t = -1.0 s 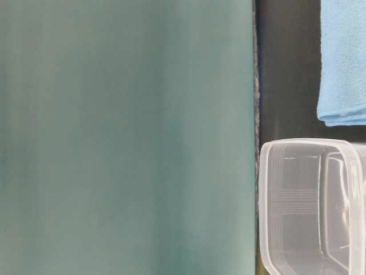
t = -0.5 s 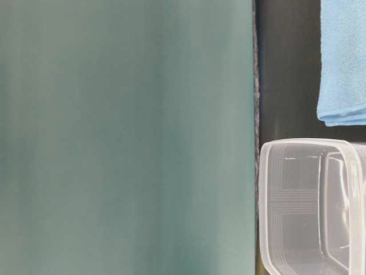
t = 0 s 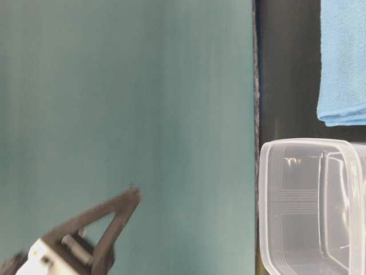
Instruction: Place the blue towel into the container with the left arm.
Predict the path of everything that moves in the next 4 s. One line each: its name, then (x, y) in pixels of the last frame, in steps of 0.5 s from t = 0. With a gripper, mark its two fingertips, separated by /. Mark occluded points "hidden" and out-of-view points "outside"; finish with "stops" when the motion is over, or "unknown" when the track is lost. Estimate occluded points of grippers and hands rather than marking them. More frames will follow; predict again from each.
blue towel: (343, 62) (343, 62) (343, 62) (322, 80) (270, 125) (218, 169) (226, 199) (294, 206) (330, 206)
black and white robot gripper: (139, 193)/(133, 187) (231, 86)/(227, 79) (319, 26)/(315, 17) outside outside (174, 184)/(171, 179) (206, 202)/(201, 197) (253, 216)/(236, 205) (177, 213)/(171, 201)

